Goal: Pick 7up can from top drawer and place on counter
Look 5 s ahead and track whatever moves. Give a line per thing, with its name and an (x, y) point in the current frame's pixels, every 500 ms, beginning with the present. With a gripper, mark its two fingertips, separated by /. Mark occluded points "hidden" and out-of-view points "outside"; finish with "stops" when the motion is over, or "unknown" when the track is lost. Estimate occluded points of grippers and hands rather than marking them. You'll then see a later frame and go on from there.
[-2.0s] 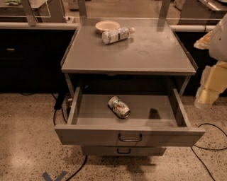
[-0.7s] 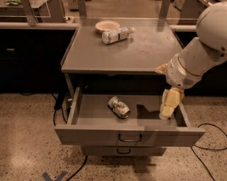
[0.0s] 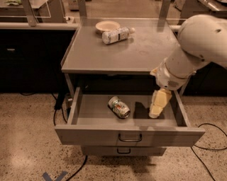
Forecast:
robot gripper: (153, 116)/(150, 73) (138, 113)/(143, 78) (133, 117)/(138, 83) (125, 121)/(131, 88) (114, 122)/(120, 90) (109, 122)/(116, 92) (116, 119)/(122, 91) (115, 120)/(121, 94) (112, 120)/(118, 99) (110, 120)/(116, 103) (111, 118)/(115, 105)

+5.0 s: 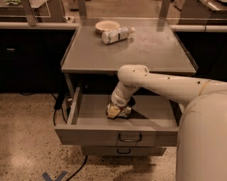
7up can: (119, 110) (119, 109) (120, 105) (120, 99) (121, 89) (122, 76) (123, 59) (125, 52) (128, 52) stops
robot gripper: (111, 118)/(115, 105) (111, 116)/(115, 104) (112, 113)/(116, 100) (112, 107)/(116, 94) (112, 99)/(116, 85) (113, 87)/(117, 72) (115, 71)/(118, 56) (117, 63)/(119, 49) (121, 63)/(122, 49) (122, 60)/(123, 47) (122, 61)/(123, 46)

